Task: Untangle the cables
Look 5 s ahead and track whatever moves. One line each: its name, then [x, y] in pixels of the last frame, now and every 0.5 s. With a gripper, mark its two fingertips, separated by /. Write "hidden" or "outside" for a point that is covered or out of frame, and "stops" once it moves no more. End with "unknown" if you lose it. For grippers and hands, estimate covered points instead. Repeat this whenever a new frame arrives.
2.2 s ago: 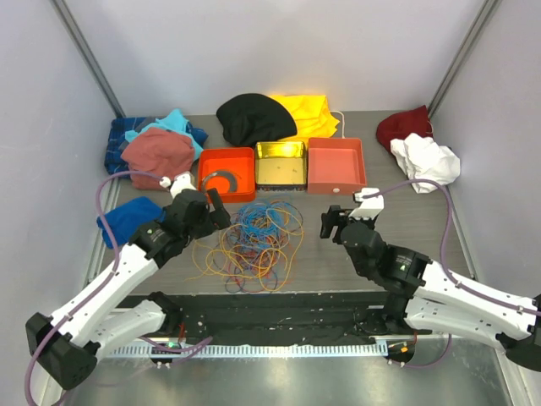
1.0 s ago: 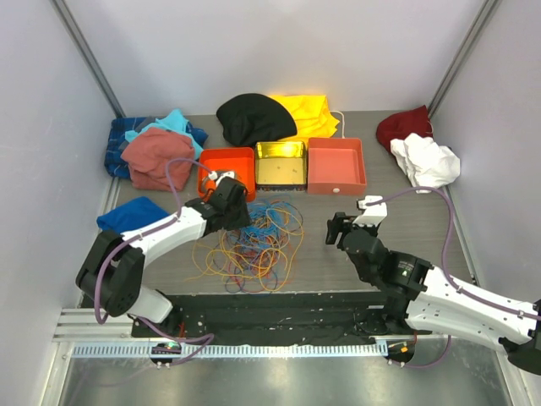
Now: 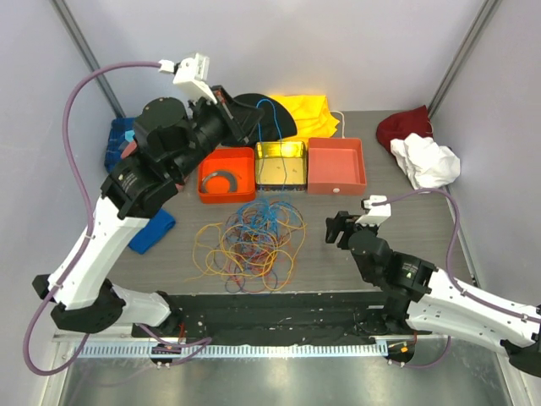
blue cable: [270, 171] [267, 141] [275, 135] [279, 135] [280, 135] [288, 136] [290, 137] [293, 127] [299, 141] [293, 169] [278, 159]
blue cable: [267, 218] [267, 218] [267, 218] [267, 218] [267, 218] [270, 218] [275, 217] [302, 214] [331, 218] [329, 223] [316, 226]
blue cable: [265, 221] [265, 221] [265, 221] [265, 221] [265, 221] [265, 221] [268, 221] [281, 221] [293, 224] stops
blue cable: [264, 225] [264, 225] [264, 225] [264, 225] [264, 225] [264, 225] [266, 225] [277, 226] [288, 230] stops
robot's left gripper: [260, 109]/[261, 109] [262, 57]/[263, 57] [269, 52]/[270, 52] [304, 80]/[304, 80] [282, 60]/[282, 60] [289, 57]/[290, 58] [292, 70]/[293, 70] [226, 48]/[227, 47] [247, 95]/[247, 95] [251, 147]/[252, 147] [251, 122]/[251, 122]
robot's right gripper: [329, 219]/[351, 220] [324, 213]/[345, 213] [314, 214]/[335, 211] [300, 204]/[322, 199] [301, 240]/[319, 235] [272, 234]/[294, 228] [270, 216]/[275, 215] [323, 206]/[324, 206] [356, 216]/[357, 217] [353, 207]/[373, 211] [343, 210]/[368, 212]

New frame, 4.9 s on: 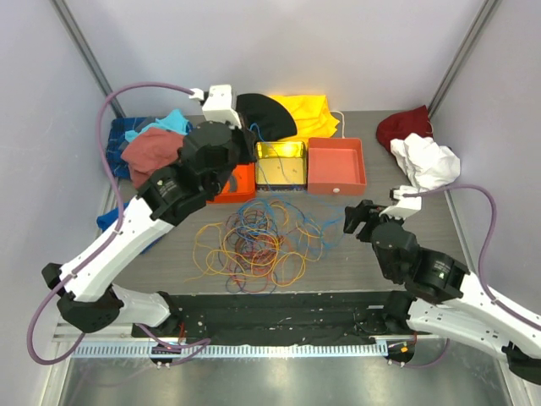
blue cable: [277, 167] [257, 145] [235, 141] [277, 120] [284, 125] [280, 127] [283, 136] [282, 157] [282, 163] [282, 168] [282, 173]
robot's left gripper: [252, 132]/[253, 132] [215, 70]/[216, 70] [229, 68]/[230, 68] [267, 56]/[268, 56] [277, 44]/[277, 44] [274, 35]/[275, 35] [268, 40]/[268, 40] [276, 88]/[276, 88] [271, 116]/[272, 116] [270, 144]/[270, 144] [275, 162]/[275, 162]
robot's right gripper: [347, 208]/[371, 211] [329, 234]/[356, 233] [319, 200]/[347, 200] [321, 211]/[345, 210] [332, 212]/[356, 211] [337, 212]/[360, 212] [339, 213]/[363, 213] [340, 214]/[363, 214] [339, 217]/[363, 218] stops

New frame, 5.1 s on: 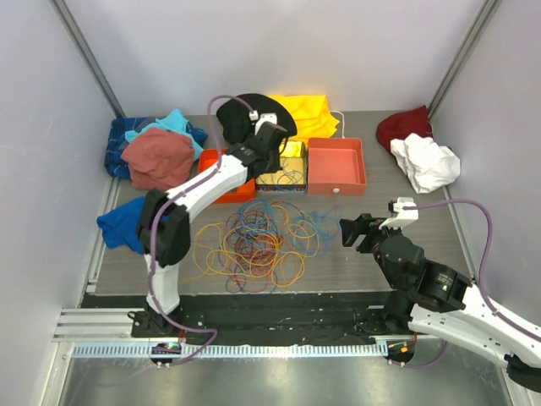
robot's left gripper: [273, 165]/[273, 165] [271, 149]/[271, 149] [272, 137]/[272, 137] [272, 141]/[272, 141] [269, 166]/[284, 163] [248, 132]/[278, 125] [307, 205]/[334, 212] [314, 216]/[336, 219] [278, 206]/[303, 206] [244, 224]/[268, 223] [242, 226]/[267, 224]
robot's right gripper: [341, 220]/[364, 221] [341, 220]/[364, 221] [342, 220]/[365, 221] [341, 221]/[365, 221] [339, 221]/[362, 222] [338, 221]/[361, 221] [352, 214]/[374, 217] [362, 214]/[383, 218] [350, 217]/[374, 224] [335, 208]/[354, 214] [337, 212]/[344, 214]

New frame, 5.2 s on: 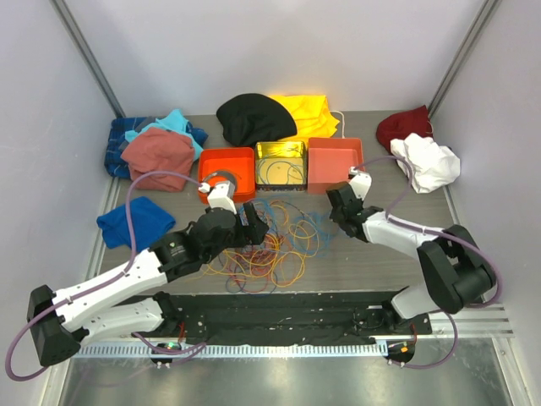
blue cable: [317, 226] [324, 182] [359, 169] [325, 159] [301, 145] [298, 119] [296, 113] [285, 146] [282, 168] stops
robot's left gripper: [242, 227]/[267, 226] [241, 231]/[265, 229] [240, 226]/[265, 224] [243, 224]/[266, 223] [214, 238]/[234, 233] [204, 242]/[224, 235] [204, 242]/[226, 236] [204, 242]/[228, 237] [205, 242]/[228, 237] [208, 242]/[231, 237] [215, 242]/[239, 237]
robot's right gripper: [341, 211]/[341, 211] [349, 133]/[349, 133] [372, 102]/[372, 102] [348, 122]/[348, 122] [306, 113]/[306, 113] [310, 73]/[310, 73] [301, 62]/[301, 62] [286, 102]/[286, 102] [286, 150]/[287, 150] [287, 149]/[305, 150] [299, 209]/[312, 208]

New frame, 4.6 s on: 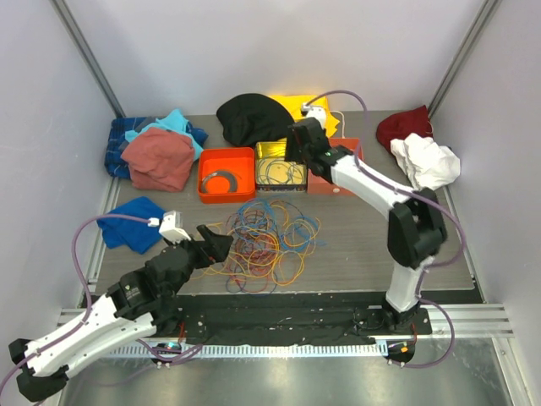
blue cable: [292, 228] [292, 228] [292, 228] [293, 225] [301, 206] [329, 153] [286, 161] [284, 165] [280, 158] [281, 163] [282, 167]
blue cable: [289, 232] [289, 232] [289, 232] [289, 231] [291, 230] [299, 237] stops
robot's left gripper: [208, 242]/[231, 236] [217, 242]/[240, 238] [227, 245]/[251, 242] [227, 244]/[249, 240] [226, 243]/[248, 239] [226, 242]/[249, 238] [226, 244]/[247, 239] [222, 246]/[244, 242] [215, 247]/[237, 242] stops
robot's right gripper: [289, 153]/[307, 153] [303, 215]/[316, 214] [309, 229]/[318, 228] [311, 231]/[312, 231] [311, 178]/[311, 178] [354, 109]/[354, 109] [311, 138]/[311, 138] [307, 140]/[307, 140] [298, 128]/[298, 128] [297, 119]/[297, 119] [291, 151]/[303, 152]

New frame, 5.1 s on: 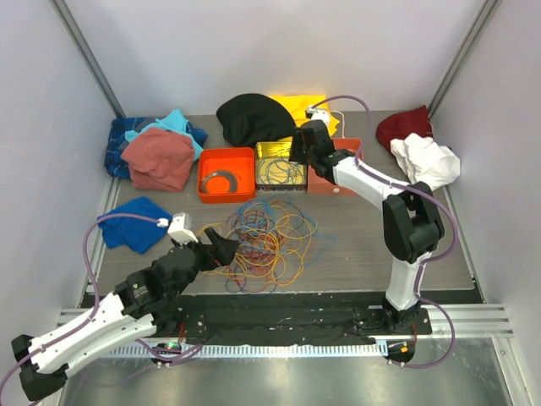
blue cable: [301, 239] [301, 239] [301, 239] [300, 239] [299, 238] [301, 223] [306, 189] [315, 150] [304, 155] [291, 162] [284, 162]
robot's left gripper: [214, 246]/[237, 241] [216, 246]/[240, 242] [227, 250]/[250, 247] [228, 249]/[251, 245] [227, 248]/[249, 245] [227, 248]/[249, 245] [227, 249]/[250, 245] [227, 248]/[249, 245] [228, 247]/[250, 243] [226, 249]/[248, 245] [219, 249]/[242, 245]
robot's right gripper: [291, 153]/[305, 154] [302, 189]/[316, 188] [305, 221]/[319, 221] [300, 227]/[312, 226] [297, 223]/[308, 223] [293, 224]/[304, 223] [299, 220]/[299, 220] [325, 117]/[325, 117] [315, 112]/[315, 112] [292, 118]/[292, 118] [292, 110]/[292, 110]

